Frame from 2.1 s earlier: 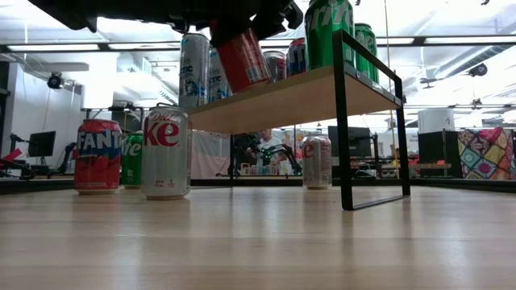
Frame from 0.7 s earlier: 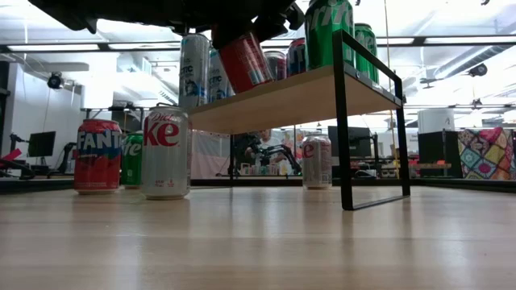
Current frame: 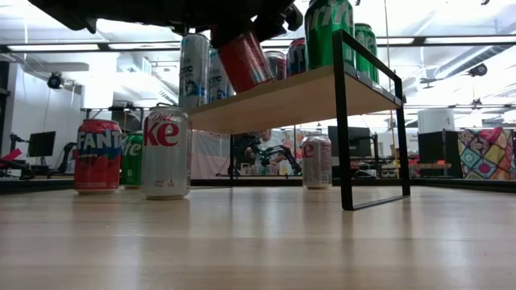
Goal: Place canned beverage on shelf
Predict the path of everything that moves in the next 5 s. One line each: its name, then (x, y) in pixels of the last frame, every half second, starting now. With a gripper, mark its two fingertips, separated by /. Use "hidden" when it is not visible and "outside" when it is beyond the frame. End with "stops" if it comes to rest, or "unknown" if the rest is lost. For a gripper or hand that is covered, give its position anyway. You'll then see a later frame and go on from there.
red Fanta can: (243, 59) (243, 59) (243, 59) (243, 59) (250, 61) (252, 68) (254, 75) (256, 81) stops
robot's left gripper: (237, 22)/(240, 19) (237, 22)/(240, 19) (237, 22)/(240, 20) (237, 22)/(240, 20) (237, 24)/(240, 22) (236, 22)/(239, 19) outside outside outside stops
robot's right gripper: (215, 41)/(239, 44) (216, 43)/(240, 47) (218, 44)/(243, 48) (219, 43)/(245, 47) (222, 42)/(246, 46) (220, 41)/(244, 46) (230, 22)/(252, 31) (226, 25)/(247, 36) (243, 48)/(257, 51) (249, 65)/(262, 64) (243, 57)/(257, 58)

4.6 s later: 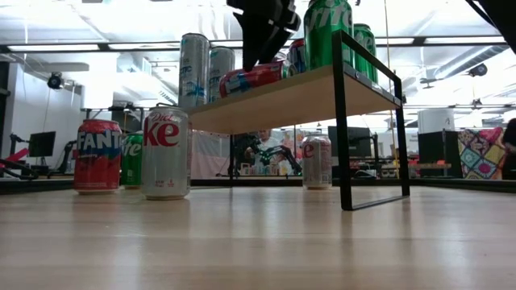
red Fanta can: (255, 81) (255, 81) (255, 81) (254, 79) (252, 77) (248, 66) hidden hidden hidden hidden hidden
robot's right gripper: (249, 68)/(262, 66) (243, 56)/(257, 56) (244, 75)/(257, 70) (244, 78)/(255, 74) (239, 93)/(250, 88) (236, 87)/(246, 83) outside outside outside outside outside

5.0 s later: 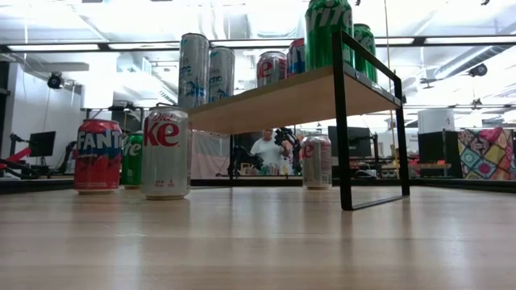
red Fanta can: hidden hidden hidden hidden (252, 0) (264, 20) (270, 35) (269, 45) (268, 49) stops
robot's left gripper: outside outside outside outside outside outside (286, 12)/outside (286, 14)/outside (282, 30)/(283, 10) (280, 29)/(282, 10) (277, 4)/outside

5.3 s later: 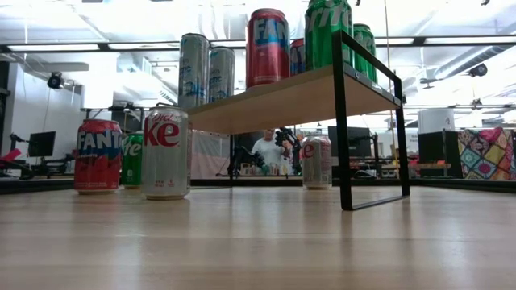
robot's left gripper: outside outside (232, 6)/(232, 6) (232, 6)/(232, 6) (234, 9)/(234, 9) (237, 12)/(237, 12) (244, 18)/(244, 18) (256, 31)/(256, 31) (247, 39)/(247, 39) (246, 27)/(246, 27) (254, 44)/(254, 44)
robot's right gripper: outside outside outside (267, 4)/(267, 4) (265, 6)/(265, 6) (266, 11)/(266, 11) (274, 23)/(274, 23) (277, 23)/(277, 23) (276, 19)/(276, 19) (280, 1)/(280, 1) outside

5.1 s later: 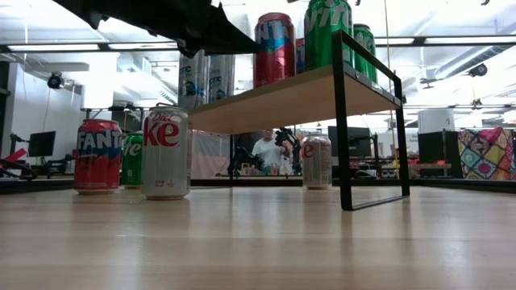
robot's left gripper: (254, 46)/(254, 46) (255, 53)/(255, 53) (256, 49)/(256, 49) (259, 51)/(259, 51) (259, 54)/(259, 54) (260, 48)/(260, 48) (261, 44)/(261, 44) (265, 54)/(265, 54) (265, 50)/(265, 50) outside (165, 14)/(165, 14)
robot's right gripper: (285, 2)/(285, 2) (286, 3)/(286, 3) (289, 6)/(289, 6) (289, 6)/(289, 6) (289, 6)/(289, 6) (289, 6)/(289, 6) (289, 7)/(289, 7) (291, 9)/(291, 9) (291, 9)/(291, 9) outside outside

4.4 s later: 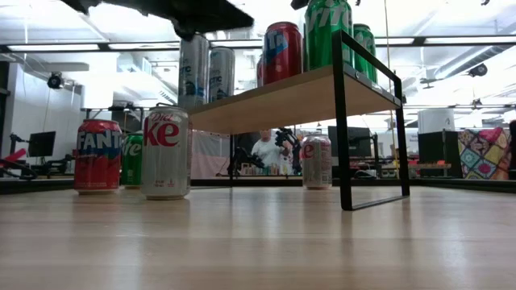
robot's left gripper: (249, 18)/(249, 18) (177, 1)/(177, 1) (140, 26)/(140, 26) (126, 45)/(126, 45) (131, 54)/(131, 54) (136, 70)/(131, 62) (144, 94)/(148, 96) (151, 104)/(165, 106) (146, 110)/(165, 110) (144, 130)/(161, 130) (156, 137)/(176, 145)
robot's right gripper: (292, 6)/(292, 6) outside outside outside outside outside outside outside outside outside outside

